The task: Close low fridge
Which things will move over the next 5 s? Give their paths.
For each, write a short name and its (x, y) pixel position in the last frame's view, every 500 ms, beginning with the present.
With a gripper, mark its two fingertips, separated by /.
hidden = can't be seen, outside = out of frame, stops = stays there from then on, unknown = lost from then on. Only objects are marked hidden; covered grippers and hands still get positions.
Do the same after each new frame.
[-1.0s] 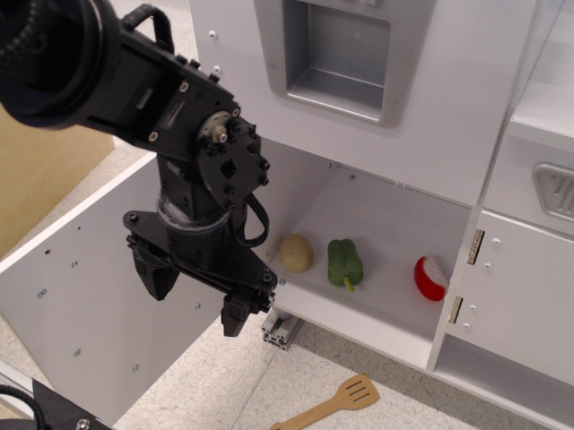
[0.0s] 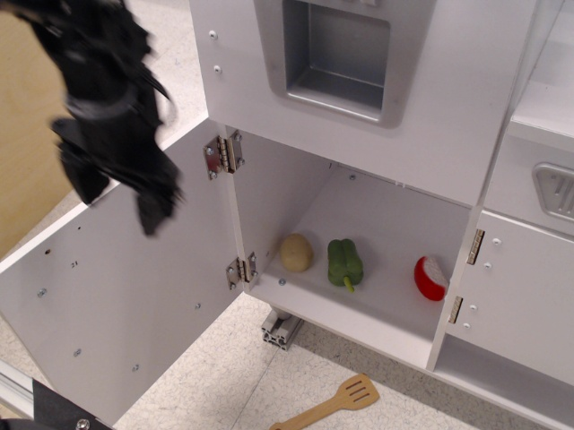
white lower fridge door: (135, 274) (135, 274) (146, 282) (161, 292) (221, 305) (242, 305) (246, 305) (247, 304) (252, 304) (287, 292) (313, 273)
black robot gripper: (88, 203)/(150, 235) (65, 176)/(123, 201) (84, 191)/(145, 218) (113, 216)/(179, 247) (165, 255)/(227, 277) (190, 249)/(257, 268) (145, 226)/(213, 250) (121, 277)/(182, 304) (157, 308)/(218, 328) (211, 309)/(272, 325) (253, 292)/(313, 303)

